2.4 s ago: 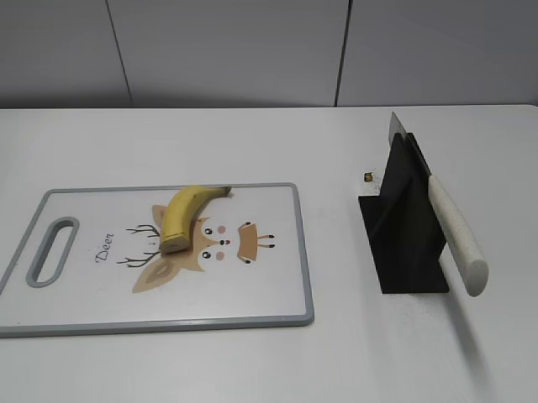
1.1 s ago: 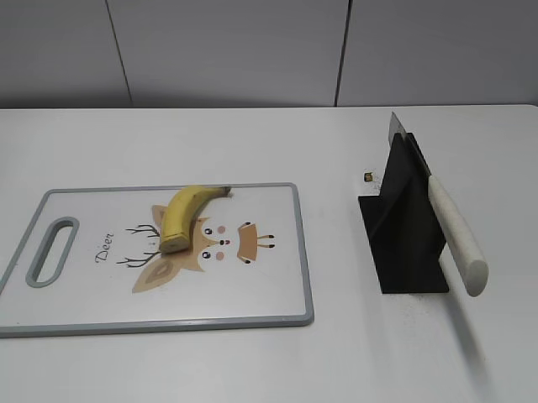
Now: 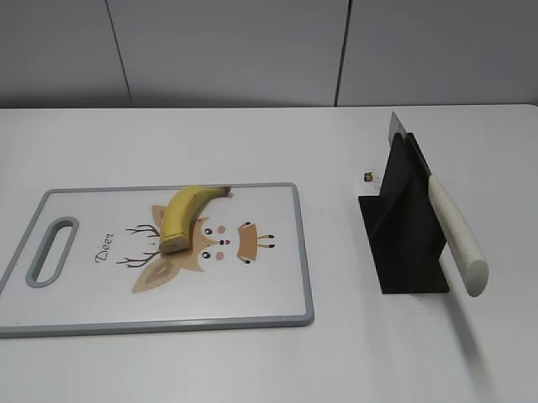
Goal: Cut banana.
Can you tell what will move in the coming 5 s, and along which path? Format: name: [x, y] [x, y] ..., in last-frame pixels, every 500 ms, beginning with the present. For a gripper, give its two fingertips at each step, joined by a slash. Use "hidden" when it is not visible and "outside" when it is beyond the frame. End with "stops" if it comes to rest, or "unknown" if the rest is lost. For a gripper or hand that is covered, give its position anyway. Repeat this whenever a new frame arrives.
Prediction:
white-handled kitchen knife: [435, 201] [435, 201] [435, 201] [435, 201] [435, 201] [435, 201] [435, 201] [435, 201] [452, 178] [470, 149] [442, 81]
robot's right gripper: outside outside outside [482, 225]/outside [429, 247]/[493, 242] [430, 264]/[479, 260] [440, 270]/[463, 269] [445, 271]/[463, 271] [458, 240]/[477, 241] [486, 213]/[507, 214] [480, 146]/[499, 144]

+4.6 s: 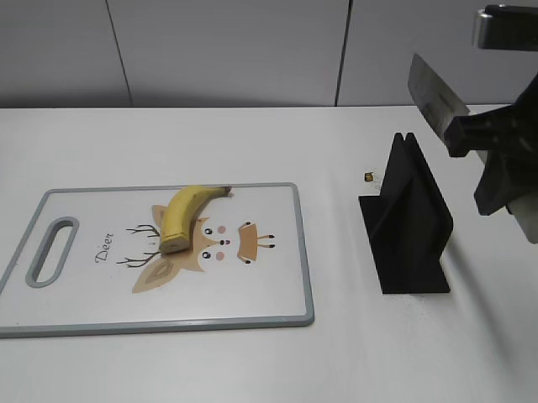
white-handled kitchen knife: [473, 144] [431, 69] [327, 60] [251, 94] [210, 127] [193, 143] [191, 148] [192, 163] [188, 196] [192, 208] [195, 220]
robot's left gripper: outside outside outside outside [72, 86]/[68, 132] [93, 125]/[88, 165] [97, 151]/[96, 156] [107, 173]/[107, 174] [112, 206]/[112, 207] [120, 223]/[120, 223] [127, 241]/[127, 241]
robot's right gripper: [488, 208]/[508, 209] [472, 135]/[489, 130] [409, 110]/[417, 100] [350, 123]/[352, 113] [309, 144]/[308, 133] [294, 158]/[293, 148] [292, 157]/[291, 147] [295, 171]/[295, 162] [292, 201]/[291, 191] [291, 205]/[291, 196] [290, 229]/[290, 219]

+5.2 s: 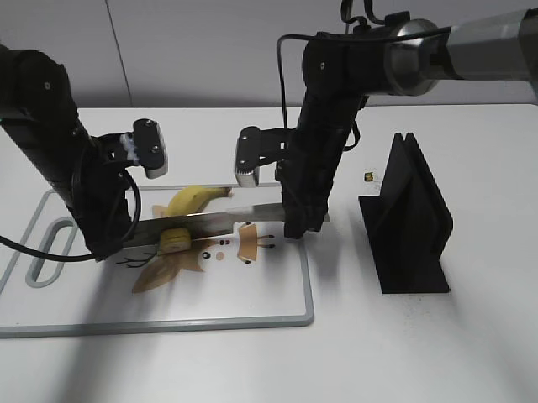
white-handled kitchen knife: [196, 225] [196, 224] [191, 194] [184, 168] [200, 160] [220, 155] [260, 99] [326, 74] [420, 90] [460, 107] [457, 124]
robot's left gripper: [128, 243]/[128, 244] [128, 243]/[128, 243] [119, 210]/[119, 210] [97, 181]/[97, 181] [76, 158]/[76, 158] [74, 112]/[80, 162] outside outside outside stops
robot's right gripper: [291, 234]/[291, 224] [291, 235]/[291, 225] [291, 202]/[291, 191] [292, 172]/[292, 161] [298, 161]/[298, 150] [313, 158]/[313, 148] [328, 120]/[334, 112] [352, 104]/[366, 101] [453, 128]/[472, 126] [488, 170]/[509, 169] [471, 189]/[490, 189]

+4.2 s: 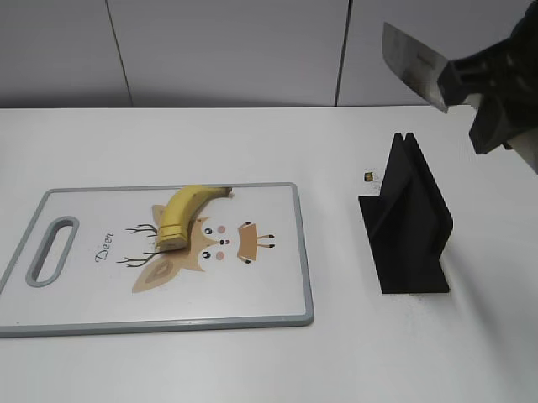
white-handled kitchen knife: [462, 97] [459, 114] [455, 131] [449, 144] [450, 135] [441, 152] [431, 178] [430, 185] stops
robot's right gripper: [485, 142]/[506, 140] [478, 178]/[498, 177] [472, 187]/[491, 186] [456, 201]/[475, 201] [456, 192]/[474, 191] [453, 192]/[471, 192] [436, 229]/[453, 229] [403, 230]/[474, 228] [494, 223]/outside outside outside

